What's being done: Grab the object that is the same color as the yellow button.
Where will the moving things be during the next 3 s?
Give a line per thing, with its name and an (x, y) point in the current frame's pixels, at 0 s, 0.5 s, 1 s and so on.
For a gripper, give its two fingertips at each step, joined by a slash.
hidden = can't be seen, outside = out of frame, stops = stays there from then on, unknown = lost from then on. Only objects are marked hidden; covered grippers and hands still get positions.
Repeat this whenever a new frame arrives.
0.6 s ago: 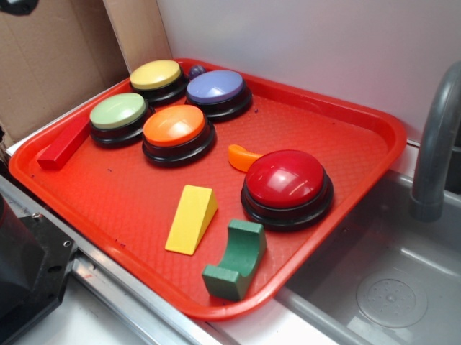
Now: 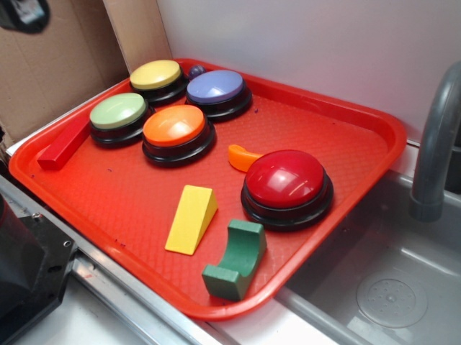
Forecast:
yellow wedge block: (192, 218) (192, 218) (192, 218) (192, 218) (185, 212) (167, 197) (157, 188)
robot's right gripper: outside/(39, 30) (79, 116)/(135, 116) (142, 185)/(199, 185) (170, 221)/(225, 225) (177, 225)/(225, 227) (169, 218)/(208, 220) (150, 129)/(188, 138)

